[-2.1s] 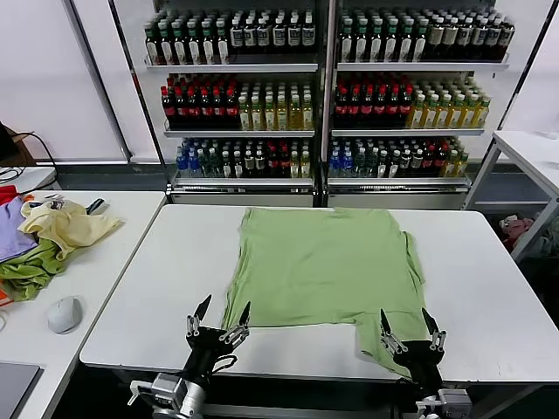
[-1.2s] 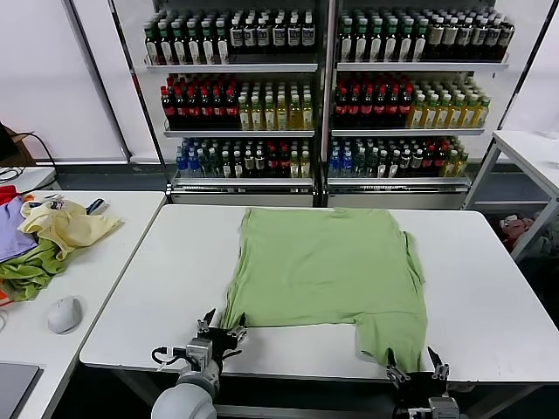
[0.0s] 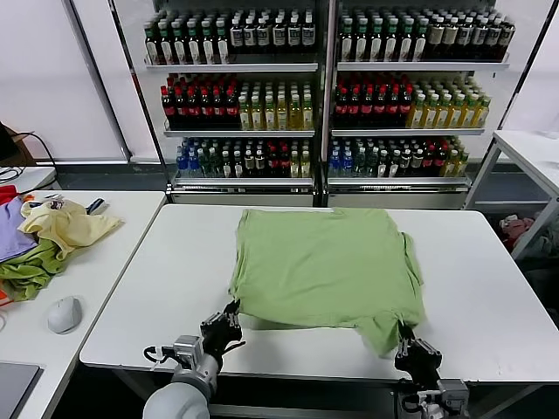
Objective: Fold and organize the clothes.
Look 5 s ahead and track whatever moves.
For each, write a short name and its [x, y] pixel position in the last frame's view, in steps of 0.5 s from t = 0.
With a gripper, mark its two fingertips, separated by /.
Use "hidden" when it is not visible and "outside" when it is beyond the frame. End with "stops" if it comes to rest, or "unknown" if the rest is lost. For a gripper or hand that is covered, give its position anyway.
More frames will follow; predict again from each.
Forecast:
light green shirt: [328, 270] [327, 259] [325, 251] [324, 249] [323, 249] [324, 249] [325, 249] [326, 255] [328, 263] [330, 286] [329, 297]
robot's left gripper: [236, 300]/[238, 300] [236, 276]/[238, 276] [236, 268]/[238, 268] [234, 267]/[241, 267] [223, 271]/[249, 272] [223, 278]/[253, 279] [230, 278]/[244, 278] [240, 280]/[242, 280] [243, 293]/[245, 293] [234, 327]/[236, 327] [220, 337]/[227, 337]
robot's right gripper: [401, 310]/[398, 311] [403, 276]/[400, 276] [401, 259]/[398, 259] [397, 247]/[393, 248] [419, 254]/[395, 256] [429, 276]/[398, 277] [414, 282]/[403, 282] [410, 284]/[407, 284] [418, 300]/[414, 300] [428, 328]/[424, 329] [437, 326]/[418, 329]

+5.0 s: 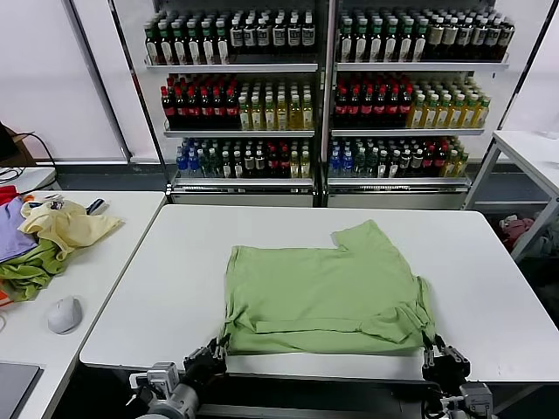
light green shirt: [329, 297] [327, 297] [327, 297] [327, 297] [327, 297] [326, 297] [325, 297] [325, 298] [327, 301] [329, 310] [330, 312]
robot's left gripper: [220, 337]/[227, 337] [200, 305]/[227, 302] [212, 270]/[243, 267] [221, 247]/[250, 247] [226, 247]/[254, 247] [237, 255]/[256, 256] [247, 259]/[250, 259] [249, 253]/[251, 253] [247, 261]/[249, 261] [246, 281]/[247, 282] [238, 289]/[247, 290]
robot's right gripper: [437, 326]/[418, 329] [444, 292]/[406, 296] [415, 251]/[382, 253] [394, 230]/[366, 234] [390, 226]/[363, 228] [374, 235]/[363, 236] [369, 235]/[367, 235] [380, 225]/[378, 225] [397, 241]/[395, 241] [408, 268]/[406, 268] [413, 280]/[400, 280]

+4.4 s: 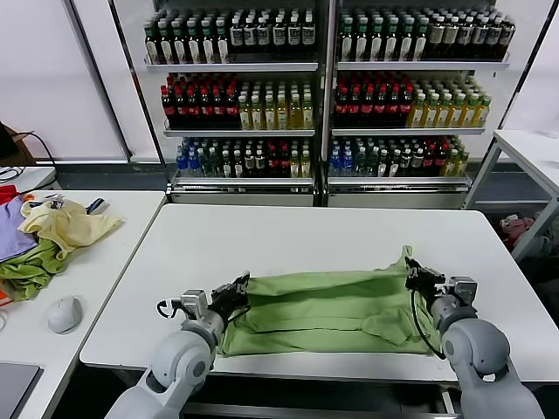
light green shirt: [329, 310] [330, 311] [331, 313] [330, 314] [300, 313] [245, 308] [253, 306] [261, 304] [264, 305] [268, 306] [270, 306]
robot's left gripper: [246, 277]/[248, 277] [242, 289]/[247, 290] [224, 295]/[249, 297] [218, 312]/[245, 311] [218, 313]/[225, 313] [154, 294]/[157, 293] [157, 260]/[159, 258] [238, 261]/[240, 260] [287, 271]/[290, 270] [294, 271]/[310, 267] [247, 273]/[274, 266]
robot's right gripper: [407, 263]/[405, 263] [410, 279]/[401, 279] [427, 283]/[397, 283] [432, 285]/[397, 286] [432, 282]/[396, 284] [431, 275]/[395, 278] [428, 275]/[393, 278] stops

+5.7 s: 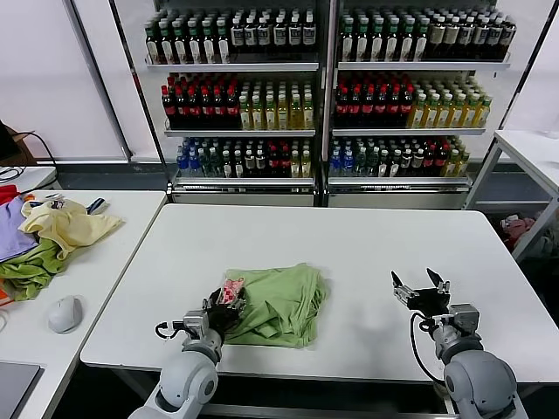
light green shirt: [271, 306] [261, 302] [212, 284] [174, 266] [213, 268] [253, 272] [268, 276] [270, 277] [279, 272] [292, 264] [306, 256]
robot's left gripper: [219, 291]/[243, 290] [226, 293]/[233, 292] [187, 261]/[189, 261] [148, 227]/[150, 226] [227, 243]/[229, 243] [292, 257]/[298, 257] [305, 245]/[330, 245] [233, 245]/[266, 244] [187, 260]/[223, 258] [183, 264]/[219, 262] [188, 263]/[223, 262]
robot's right gripper: [427, 271]/[392, 274] [426, 269]/[391, 272] [425, 264]/[390, 267] [419, 260]/[384, 263] [422, 261]/[387, 263] [421, 258]/[386, 260] [411, 256]/[377, 258] [367, 264]/[334, 267] [332, 268]/[301, 269] [321, 264]/[304, 264] [335, 246]/[332, 246]

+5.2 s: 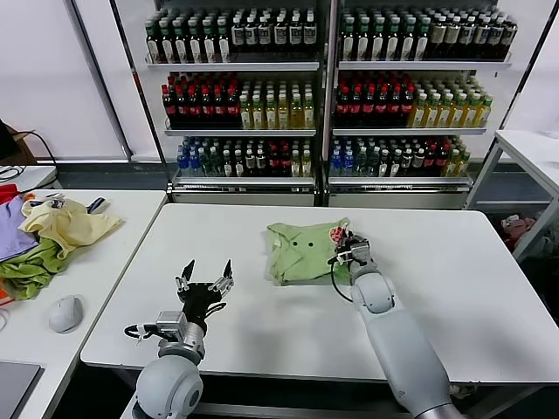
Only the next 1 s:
robot's right gripper: [346, 232]/[344, 232] [375, 222]/[358, 226] [407, 243]/[372, 247]

